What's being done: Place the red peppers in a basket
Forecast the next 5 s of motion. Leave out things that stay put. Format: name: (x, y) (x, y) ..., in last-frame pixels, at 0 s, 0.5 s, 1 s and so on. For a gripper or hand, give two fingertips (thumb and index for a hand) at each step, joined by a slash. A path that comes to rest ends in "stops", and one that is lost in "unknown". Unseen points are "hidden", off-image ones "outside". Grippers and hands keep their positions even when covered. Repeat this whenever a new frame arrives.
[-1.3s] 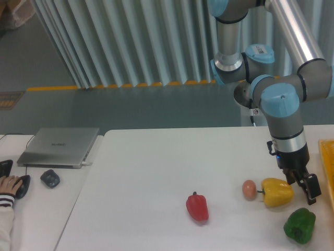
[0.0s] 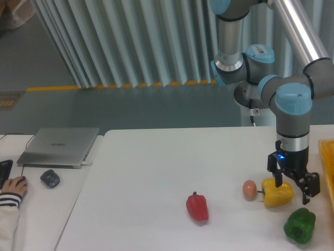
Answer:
red bell pepper: (197, 207) (197, 207) (197, 207) (197, 207) (197, 207) (197, 207) (201, 208) (206, 206) (215, 201) (244, 195) (272, 189)
human hand: (6, 181)/(20, 177) (6, 181)/(20, 178) (6, 181)/(20, 178) (6, 181)/(20, 178) (6, 181)/(20, 178) (6, 181)/(20, 178) (6, 181)/(20, 178) (4, 185)/(17, 180) (2, 188)/(14, 183) stops
gripper: (306, 203)/(280, 187) (280, 205)/(251, 194) (249, 203)/(220, 200) (224, 203)/(196, 204) (209, 206)/(181, 204) (208, 207)/(181, 204) (213, 208)/(187, 204) (212, 210)/(198, 209) (217, 201)/(203, 198) (234, 192)/(222, 185) (268, 190)/(256, 182)

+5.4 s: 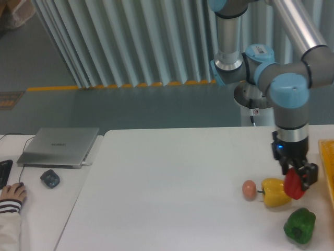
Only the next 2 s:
red bell pepper: (294, 184) hidden hidden hidden (331, 159)
gripper: (301, 187)/(289, 178) outside/(330, 175) outside outside outside

